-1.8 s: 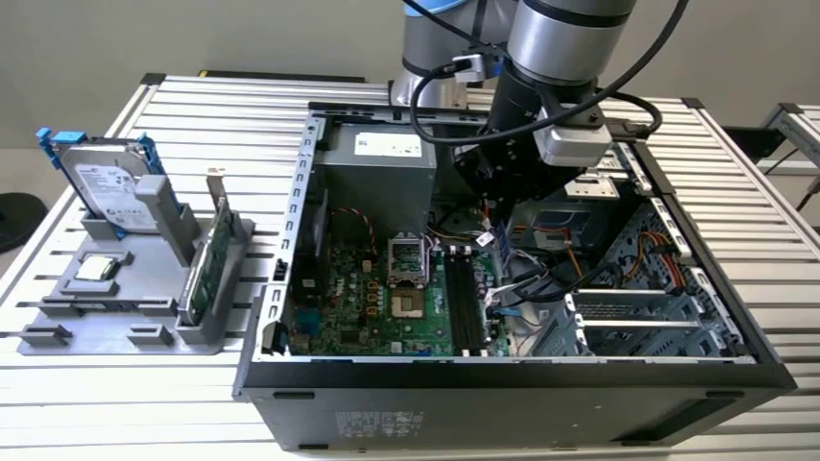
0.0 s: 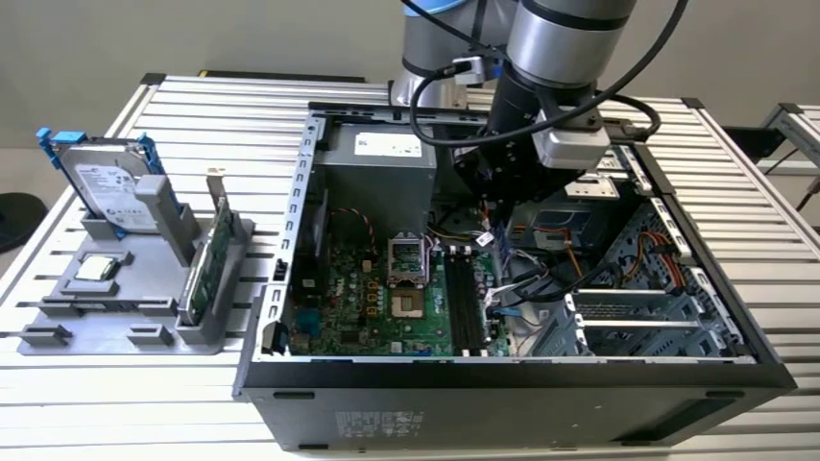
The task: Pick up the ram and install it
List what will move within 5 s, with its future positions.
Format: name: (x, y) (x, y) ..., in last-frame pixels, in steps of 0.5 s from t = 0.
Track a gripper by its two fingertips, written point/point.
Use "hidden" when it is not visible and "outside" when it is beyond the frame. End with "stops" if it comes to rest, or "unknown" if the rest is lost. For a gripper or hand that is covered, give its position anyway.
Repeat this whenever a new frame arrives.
gripper: (496, 220)/(496, 220) (496, 222)/(496, 222) (496, 224)/(496, 224) (495, 227)/(495, 227) (493, 231)/(493, 231) (493, 233)/(493, 233) stops

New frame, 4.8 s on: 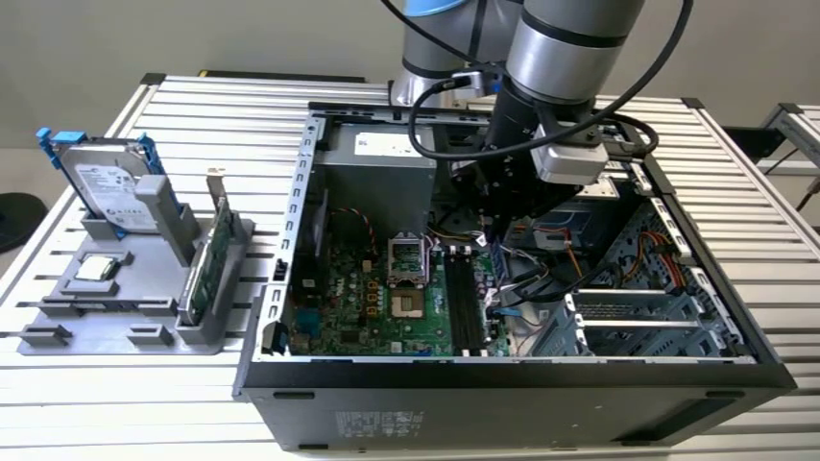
RAM stick: (497, 259) (498, 262) (499, 265) (499, 268) (499, 272) (497, 275) (495, 278) (492, 282) (491, 284) (489, 287) (487, 291)
gripper: (492, 237)/(492, 237) (493, 241)/(493, 241) (493, 245)/(493, 245) (494, 248)/(494, 248) (493, 250)/(493, 250) (492, 253)/(492, 253) (490, 257)/(490, 257) (488, 261)/(488, 261) (488, 263)/(488, 263) (486, 266)/(486, 266) (484, 270)/(484, 270)

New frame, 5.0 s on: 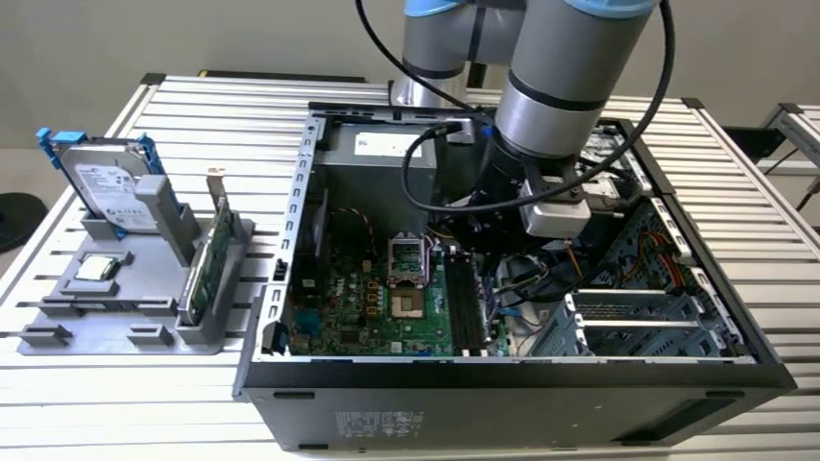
gripper: (484, 270)/(484, 270) (483, 273)/(483, 273) (481, 275)/(481, 275) (480, 278)/(480, 278) (479, 280)/(479, 280) (479, 281)/(479, 281) (479, 283)/(479, 283) stops

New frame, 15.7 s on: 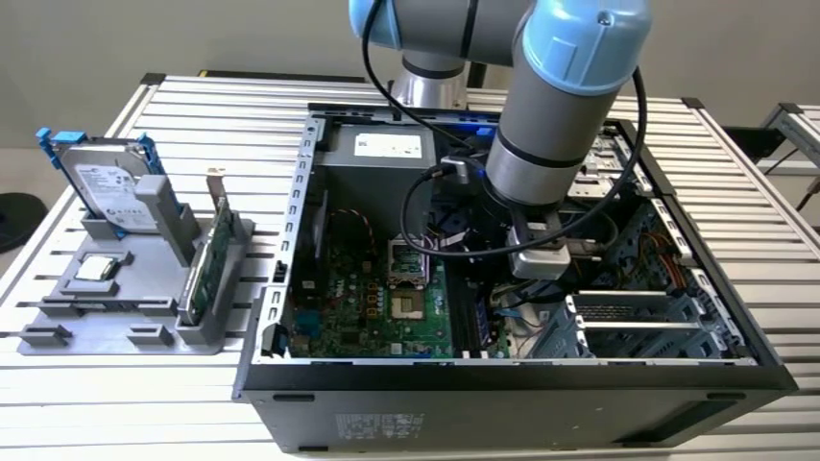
gripper: (479, 296)/(479, 296) (479, 296)/(479, 296) (478, 297)/(478, 297) (478, 297)/(478, 297) (478, 297)/(478, 297) (445, 289)/(515, 293) (445, 290)/(515, 293) (447, 284)/(518, 287) (450, 272)/(524, 276) (473, 276)/(499, 277) (485, 279)/(485, 279)

